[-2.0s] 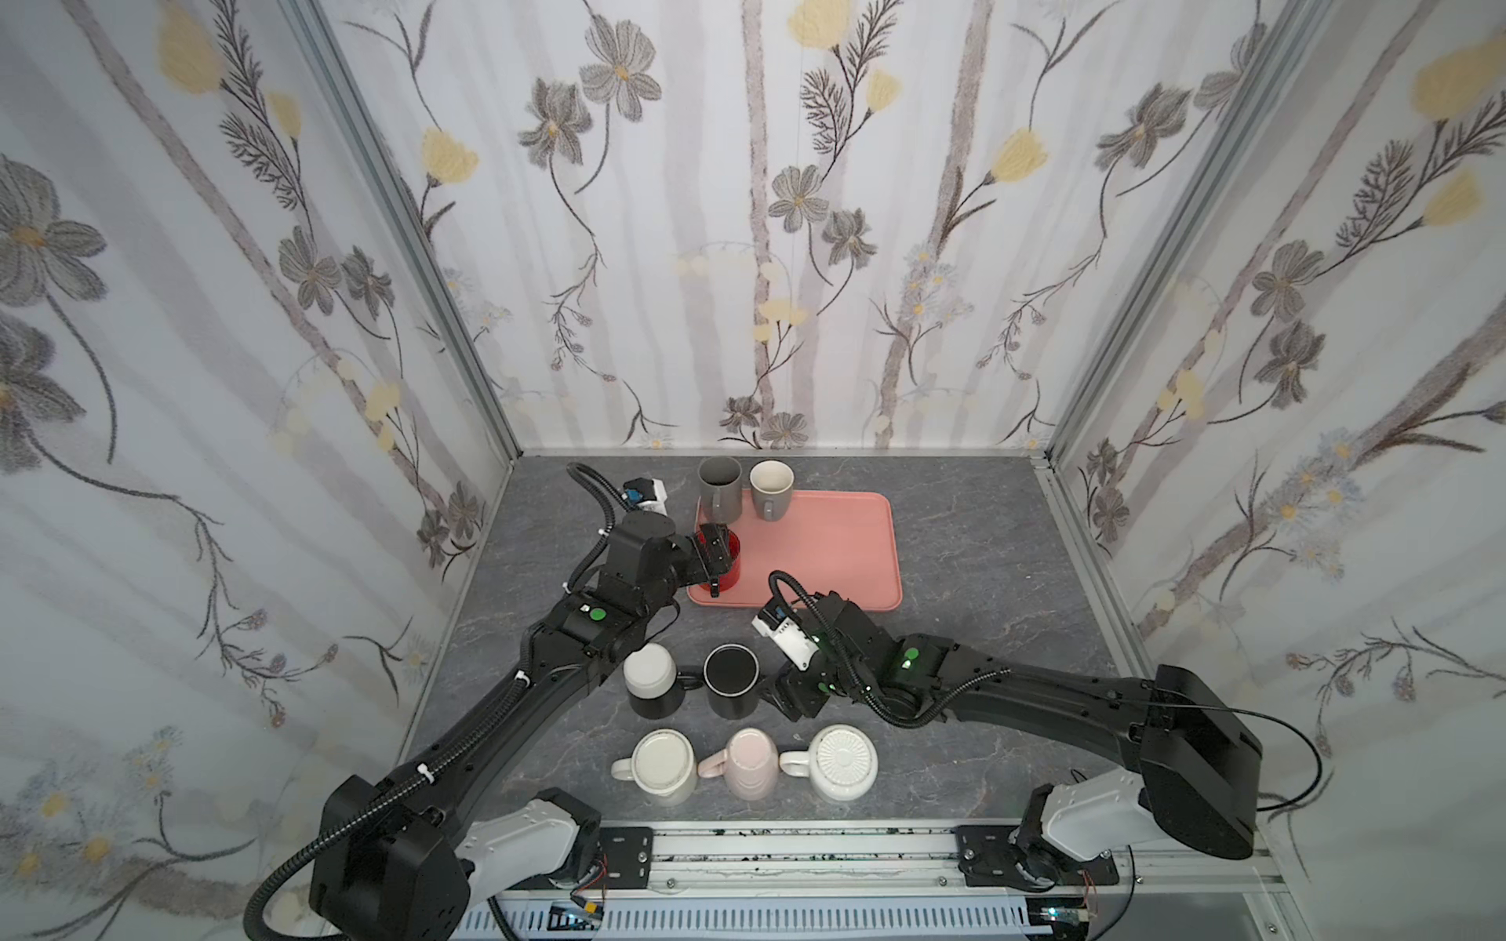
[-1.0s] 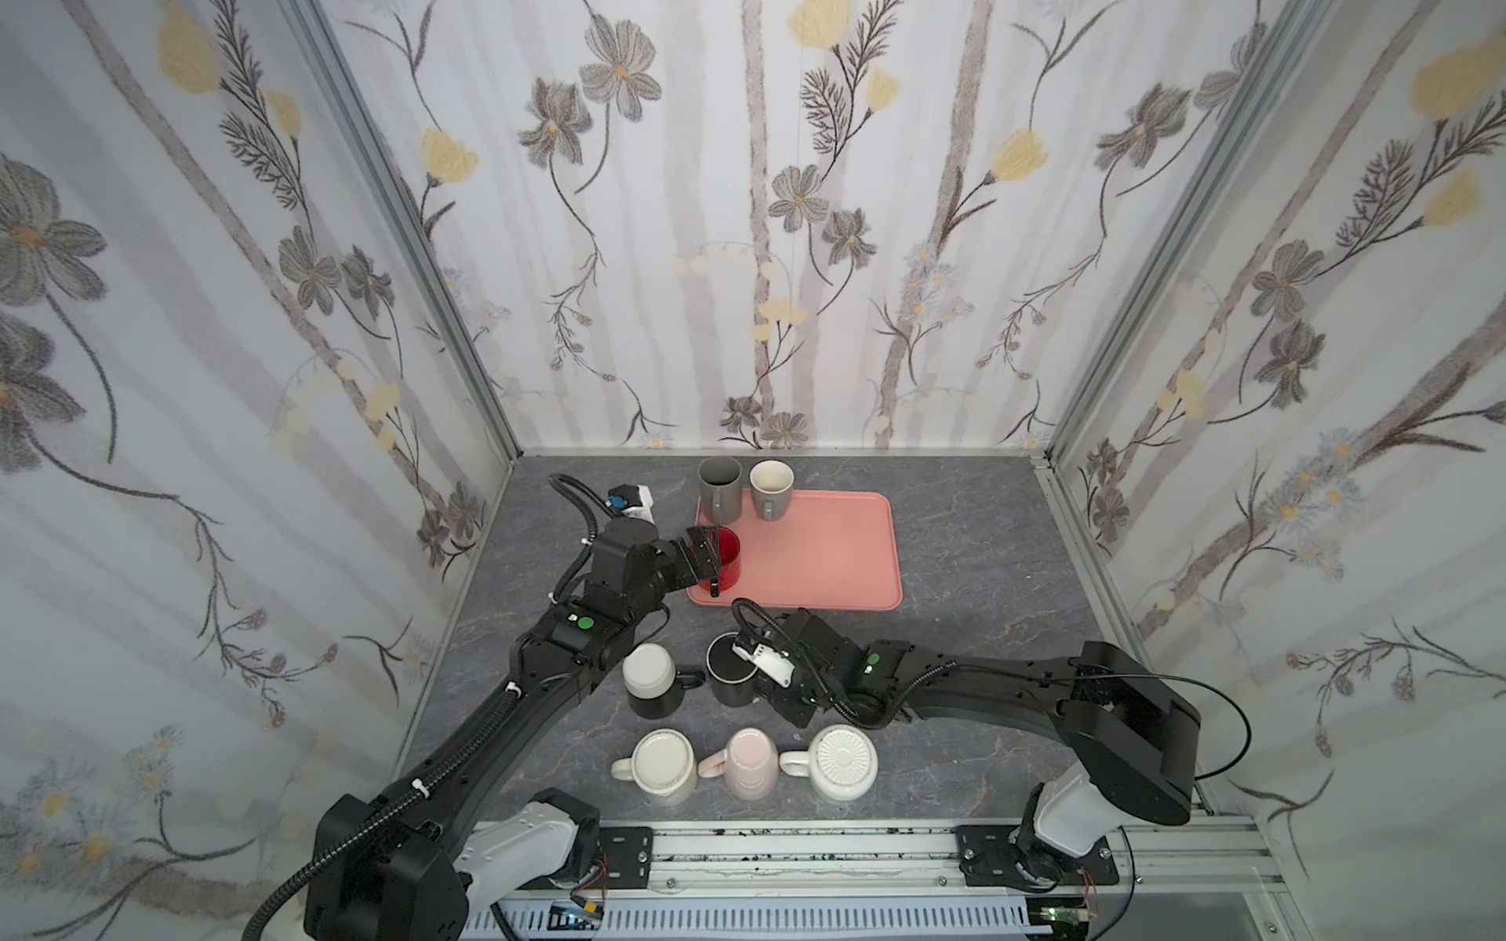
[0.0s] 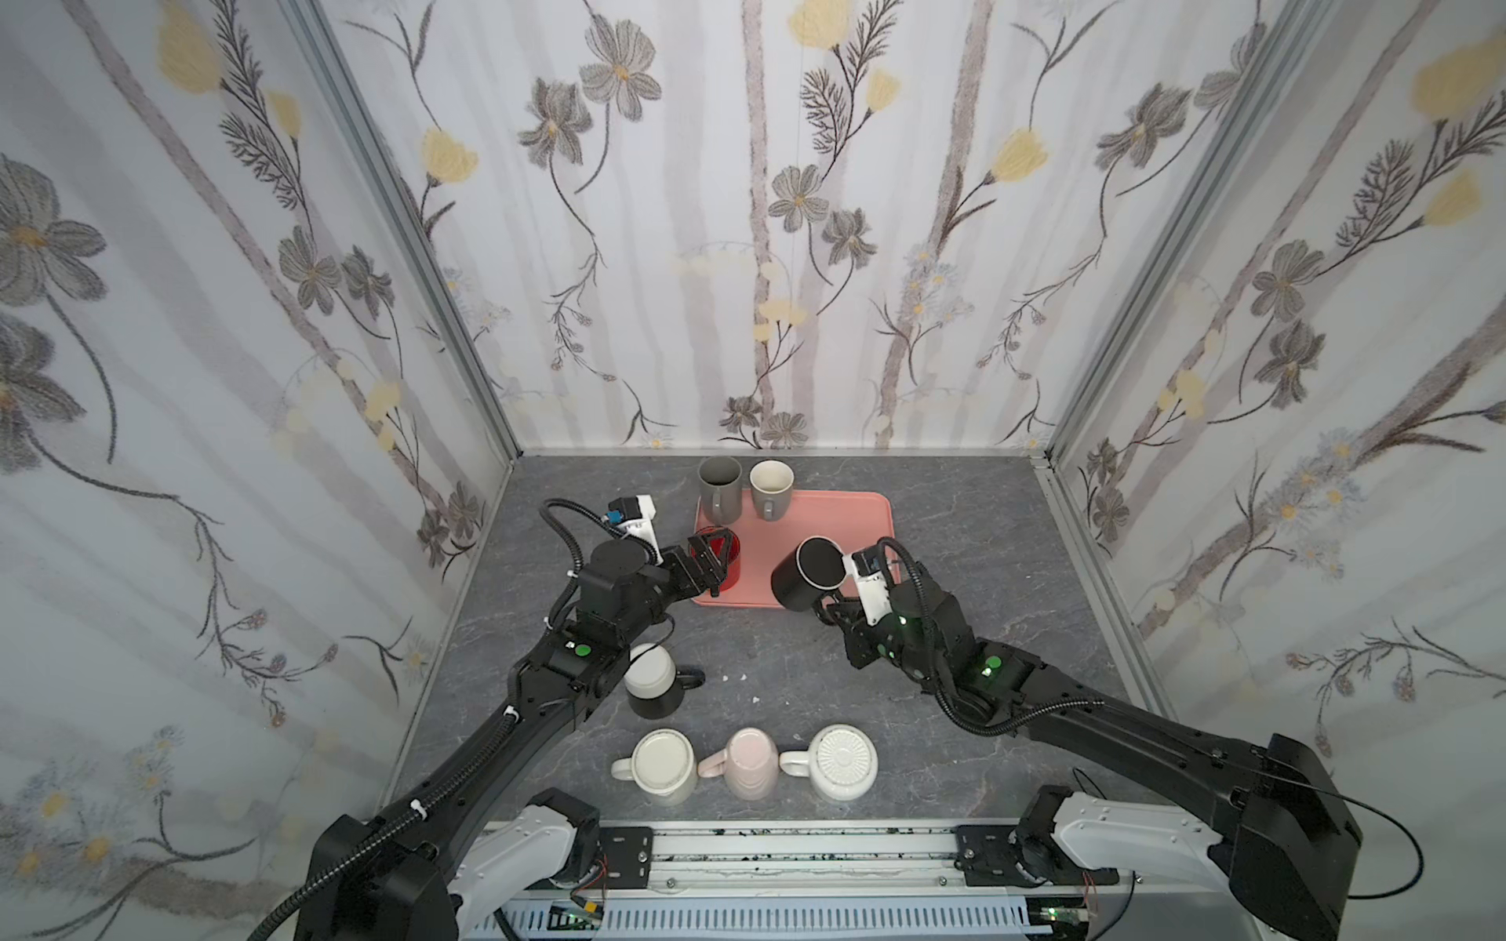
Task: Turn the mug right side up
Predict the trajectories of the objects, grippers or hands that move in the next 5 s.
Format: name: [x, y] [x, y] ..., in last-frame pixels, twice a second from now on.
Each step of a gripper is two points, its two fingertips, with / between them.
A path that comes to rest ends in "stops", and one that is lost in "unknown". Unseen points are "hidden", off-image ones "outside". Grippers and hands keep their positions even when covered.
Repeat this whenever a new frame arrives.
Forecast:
black mug: [807, 576] [798, 475] [762, 461] [753, 475] [753, 473] [774, 478] [788, 536] hidden hidden hidden [769, 562]
left gripper: [711, 534]/[727, 558] [746, 539]/[755, 546] [741, 522]/[753, 529] [744, 513]/[753, 518] [746, 510]/[755, 513] [760, 510]/[769, 515] [771, 568]/[783, 571] [760, 593]/[772, 596] [757, 593]/[773, 596] [754, 583]/[778, 589] [751, 574]/[783, 582]
right gripper: [821, 612]/[828, 602] [809, 520]/[819, 513] [779, 508]/[786, 501] [772, 515]/[779, 510] [769, 518]/[779, 508] [833, 520]/[847, 513] [871, 551]/[887, 546] [884, 553]/[898, 548] [888, 553]/[902, 549] [880, 556]/[895, 552] [872, 559]/[889, 555]

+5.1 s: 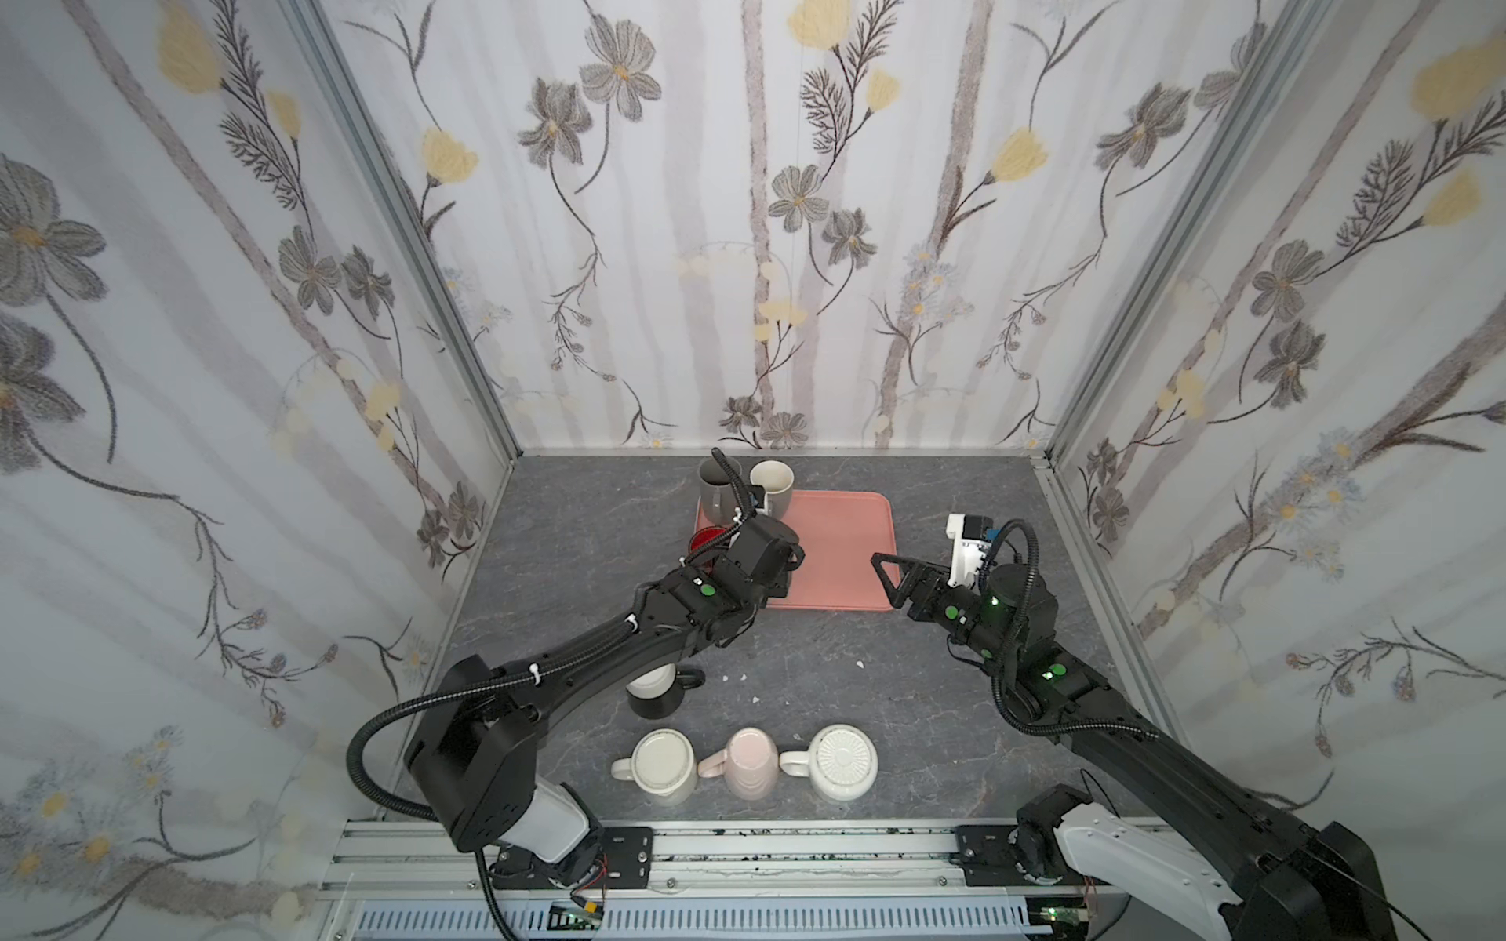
black mug with white base: [654, 682] [654, 682] [654, 682] [654, 682] [654, 682] [669, 658] [687, 628] [718, 590] [793, 517] [827, 466] [810, 454]
left gripper: [751, 572]/[784, 581] [715, 529]/[737, 558] [668, 532]/[685, 567] [657, 534]/[675, 569] [654, 536]/[673, 572] [659, 533]/[675, 569] [664, 530]/[678, 567] [677, 524]/[687, 561] [724, 514]/[728, 542] [772, 516]/[781, 525] [786, 505]/[793, 515]
right gripper: [871, 560]/[887, 555] [758, 607]/[786, 588] [685, 680]/[711, 656] [677, 684]/[695, 664] [675, 682]/[684, 671] [689, 666]/[696, 656] [706, 645]/[713, 635] [734, 615]/[741, 606] [796, 554]/[804, 547] [826, 510]/[835, 504] [814, 499]/[824, 494]

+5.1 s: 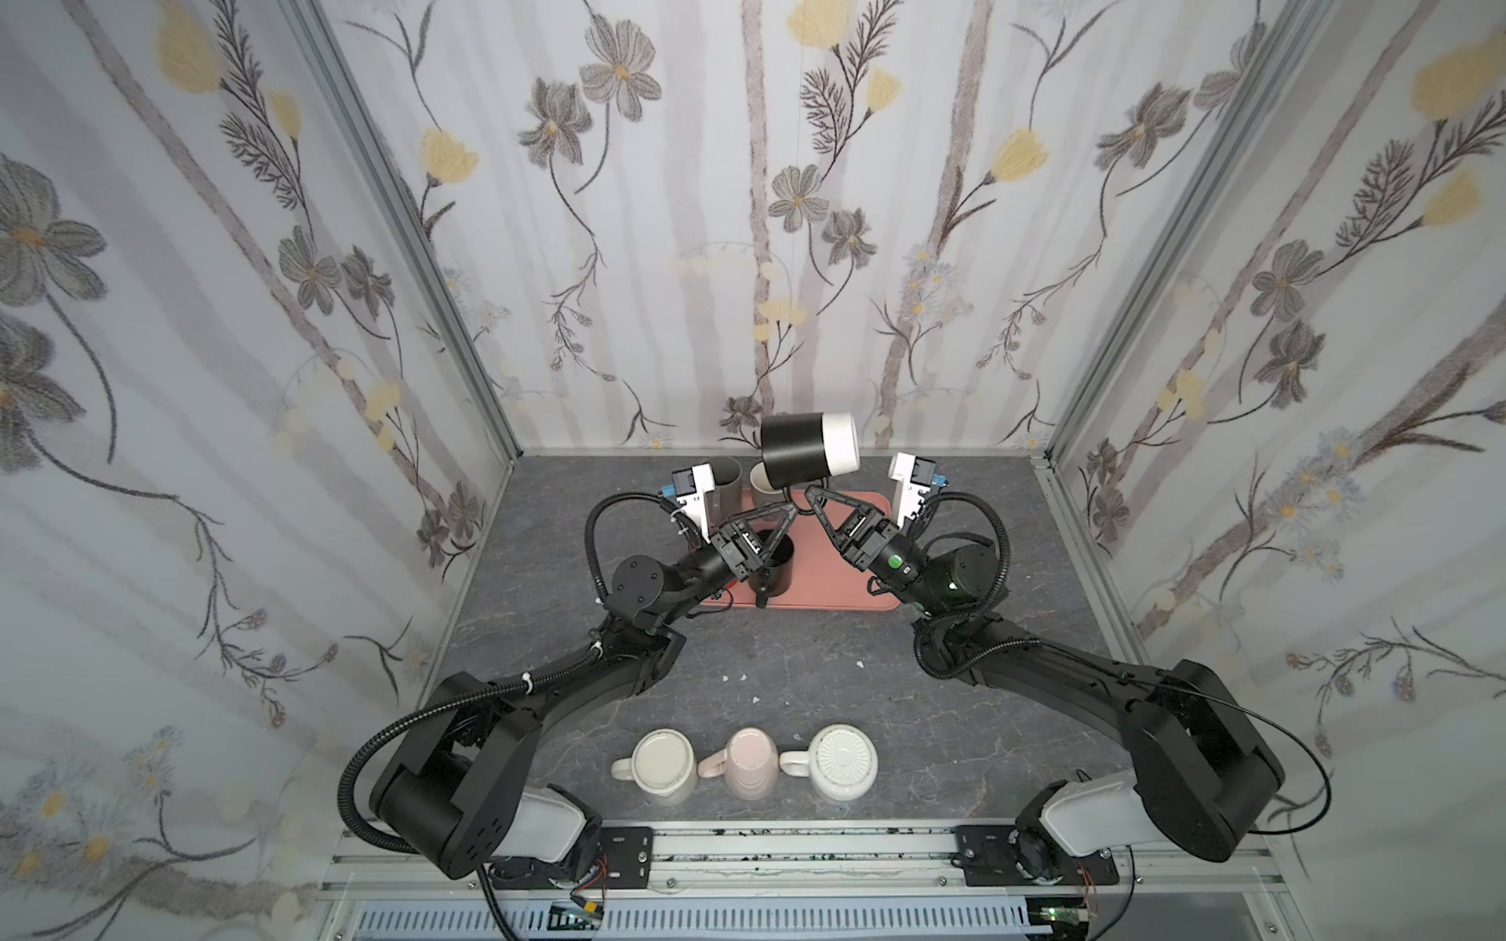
left gripper: [788, 503]/[795, 513] [787, 496]/[794, 502] [792, 493]/[799, 498] [802, 488]/[809, 495] [816, 499]/[825, 503] [815, 516]/[824, 518] [809, 520]/[820, 522] [806, 519]/[823, 522] [804, 516]/[827, 521] [802, 513]/[831, 520] [789, 506]/[819, 520]
right gripper: [812, 496]/[821, 492] [805, 501]/[815, 494] [813, 505]/[827, 496] [860, 525]/[874, 516] [904, 541]/[913, 558] [928, 554]/[932, 595] [937, 556]/[940, 598] [935, 558]/[940, 600] [930, 560]/[936, 601] [925, 562]/[932, 602] [864, 616]/[886, 653]

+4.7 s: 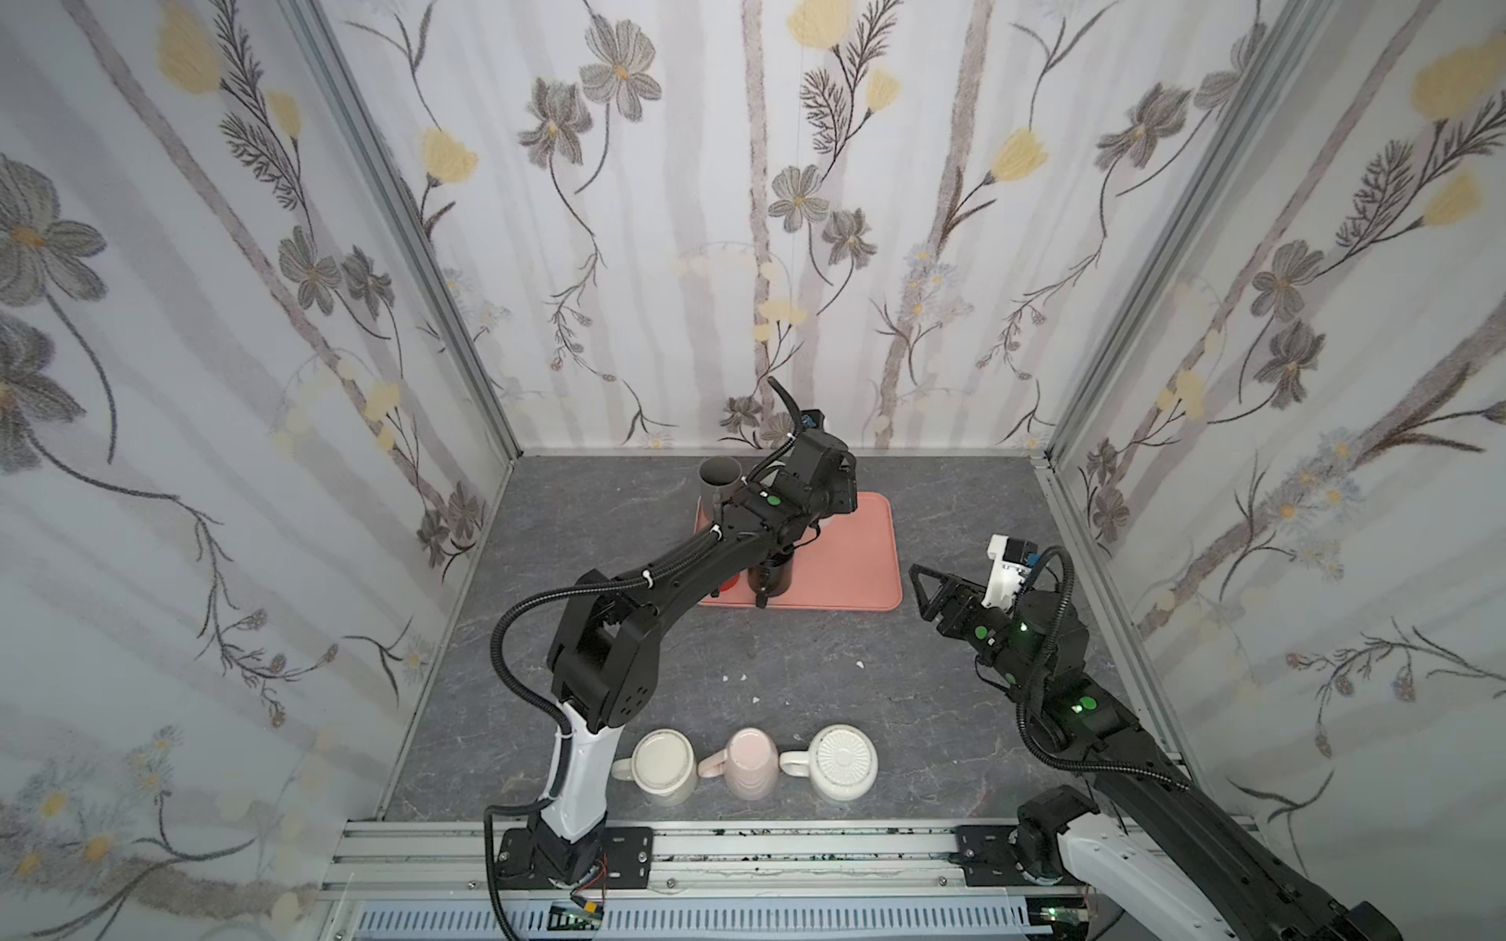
pink mug: [748, 762] [748, 762] [748, 762] [750, 748] [758, 701] [765, 659] [766, 654] [769, 650] [778, 646] stops
left gripper: [802, 501]/[835, 510] [780, 508]/[807, 527] [747, 516]/[767, 543] [721, 523]/[737, 553] [722, 534]/[735, 565] [725, 558]/[737, 590] [743, 615]/[750, 653] [755, 654]/[760, 691] [763, 666]/[768, 695] [768, 666]/[775, 685] [771, 667]/[779, 680]
right gripper: [911, 569]/[922, 609] [833, 647]/[862, 681] [768, 730]/[808, 730] [751, 758]/[781, 726] [761, 716]/[780, 682] [769, 668]/[788, 640] [793, 643]/[812, 660] [806, 625]/[824, 660] [811, 618]/[831, 655] stops

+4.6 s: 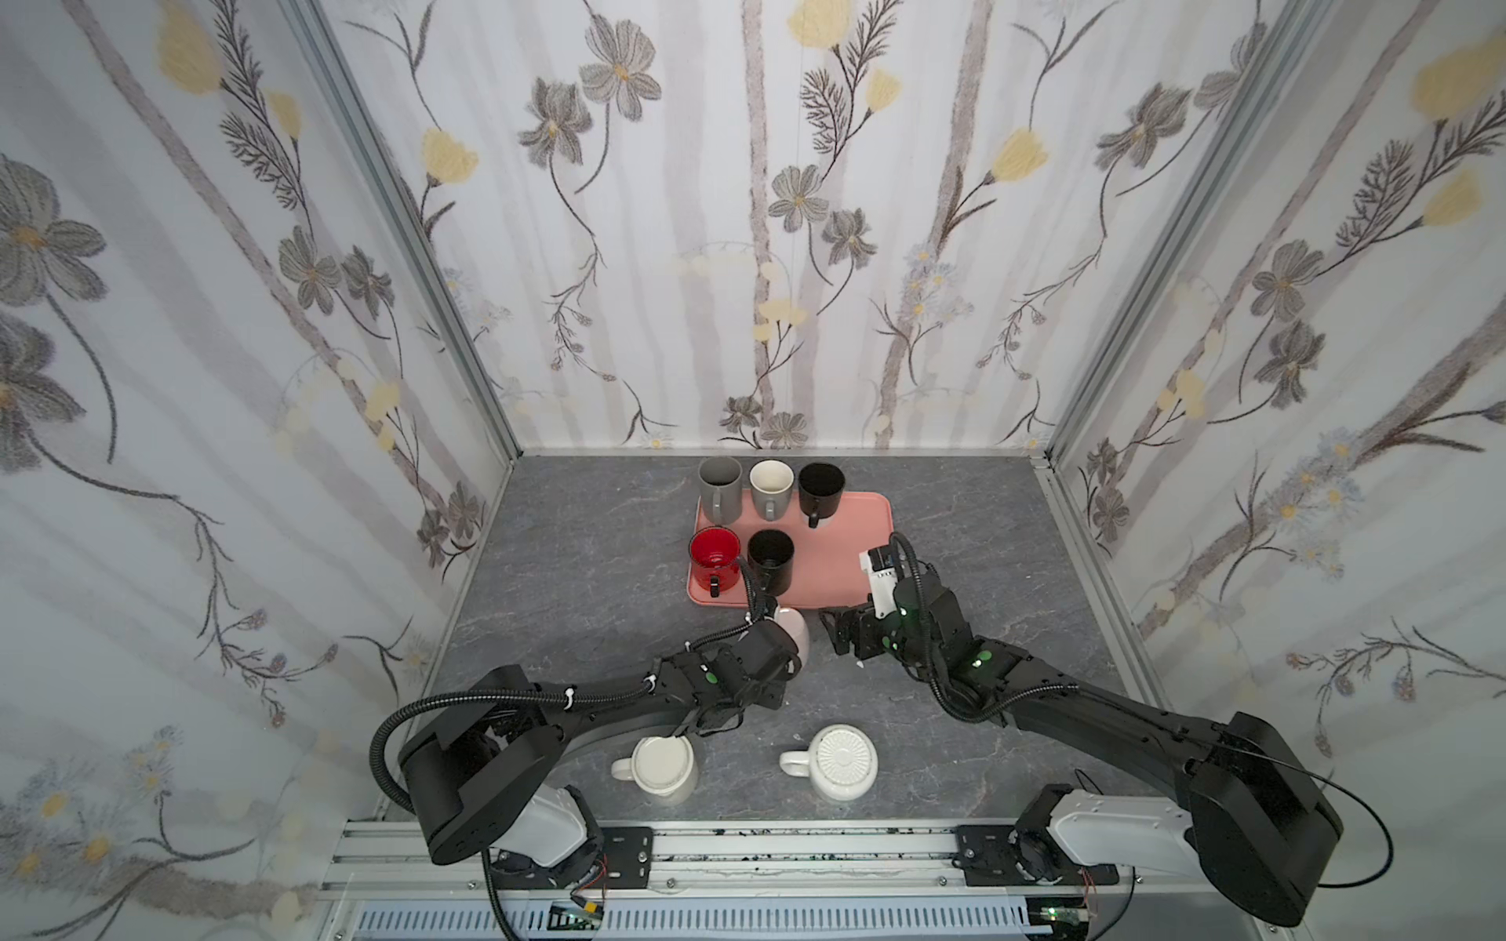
pink mug: [781, 642] [780, 640] [779, 634] [779, 576] [775, 508] [784, 479] [793, 474] [794, 470] [802, 471] [853, 481] [886, 495]
left gripper: [769, 666]/[776, 682] [772, 667]/[780, 679] [774, 664]/[783, 671] [766, 607]/[778, 612] [767, 546]/[778, 553] [781, 519]/[793, 526] [788, 515]/[798, 522] [788, 511]/[799, 519] [786, 506]/[800, 516] [772, 512]/[783, 535] [760, 529]/[759, 576]
right gripper: [819, 614]/[838, 652] [821, 610]/[840, 649] [824, 605]/[843, 646] [836, 581]/[856, 629] [823, 567]/[844, 569] [813, 551]/[826, 541] [809, 529]/[819, 520] [808, 519]/[815, 513] [819, 518]/[826, 513] [866, 523]/[874, 517] [889, 528]/[899, 524]

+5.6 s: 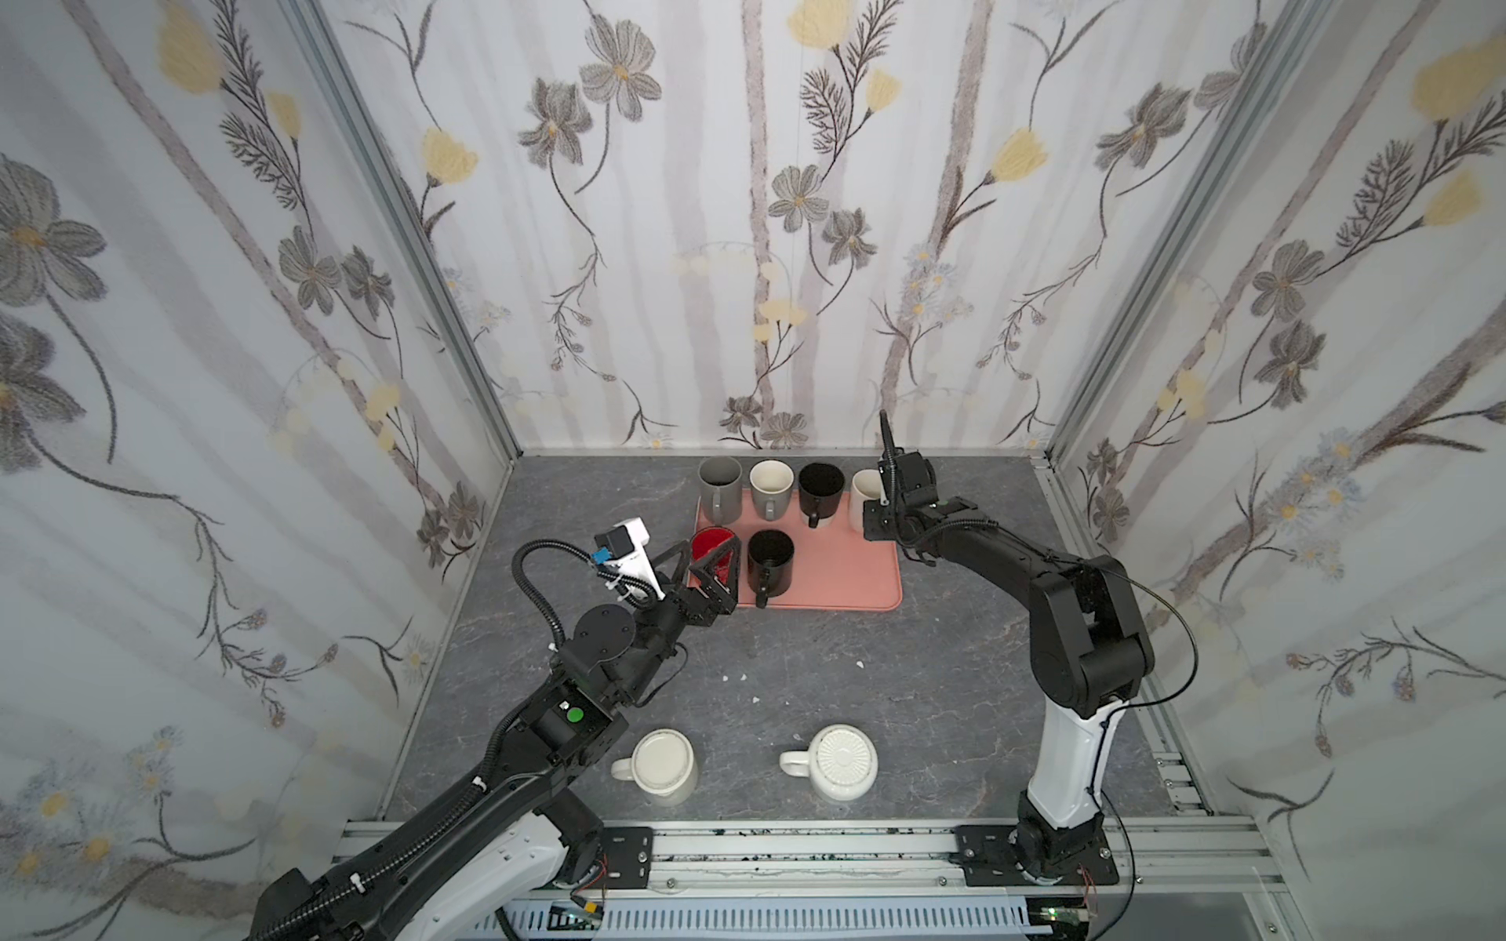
wide white mug: [840, 762] [840, 762] [840, 762] [840, 762] [840, 762] [840, 762] [835, 755] [817, 723] [807, 692] stops
left gripper: [734, 543]/[730, 602] [737, 544]/[730, 605] [737, 546]/[730, 605] [737, 549]/[730, 608] [737, 554]/[730, 612] [737, 559]/[732, 615] [737, 562]/[732, 617] [737, 564]/[732, 620] [744, 576]/[740, 627] [763, 610]/[759, 651] [769, 656]/[762, 689]
right gripper: [871, 522]/[882, 520] [867, 521]/[886, 518] [859, 518]/[883, 524] [843, 556]/[865, 584] [831, 673]/[861, 704] [827, 754]/[860, 782] [823, 773]/[854, 802] [805, 745]/[835, 769] [797, 702]/[825, 727] [817, 663]/[843, 695] [845, 621]/[864, 659]

